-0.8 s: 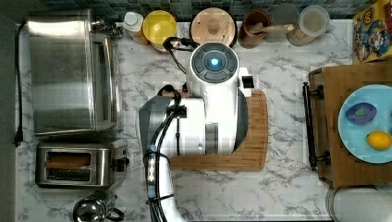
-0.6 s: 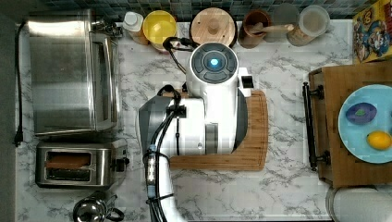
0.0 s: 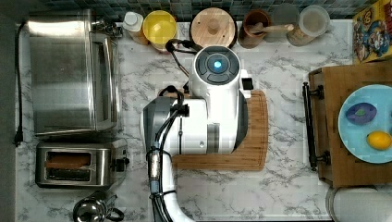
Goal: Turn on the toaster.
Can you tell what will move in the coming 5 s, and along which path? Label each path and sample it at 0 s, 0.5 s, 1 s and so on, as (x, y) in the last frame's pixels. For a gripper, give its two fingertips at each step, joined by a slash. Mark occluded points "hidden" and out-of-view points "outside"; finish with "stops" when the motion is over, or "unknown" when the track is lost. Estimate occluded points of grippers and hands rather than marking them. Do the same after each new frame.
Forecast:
gripper: (207, 105)/(202, 101) (182, 106)/(177, 103) (157, 130)/(152, 128) (143, 151)/(138, 150) (135, 153)/(129, 153) (124, 163)/(118, 163) (118, 161)/(112, 161) (128, 164)/(122, 164) (130, 166)/(125, 165) (129, 165)/(123, 165) (134, 159)/(129, 159)

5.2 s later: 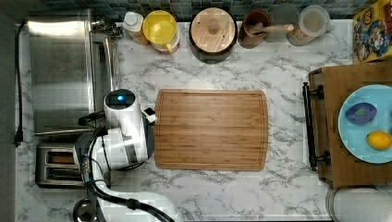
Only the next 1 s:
gripper: (136, 153)/(131, 153) (132, 143)/(128, 142) (132, 142)/(127, 142)

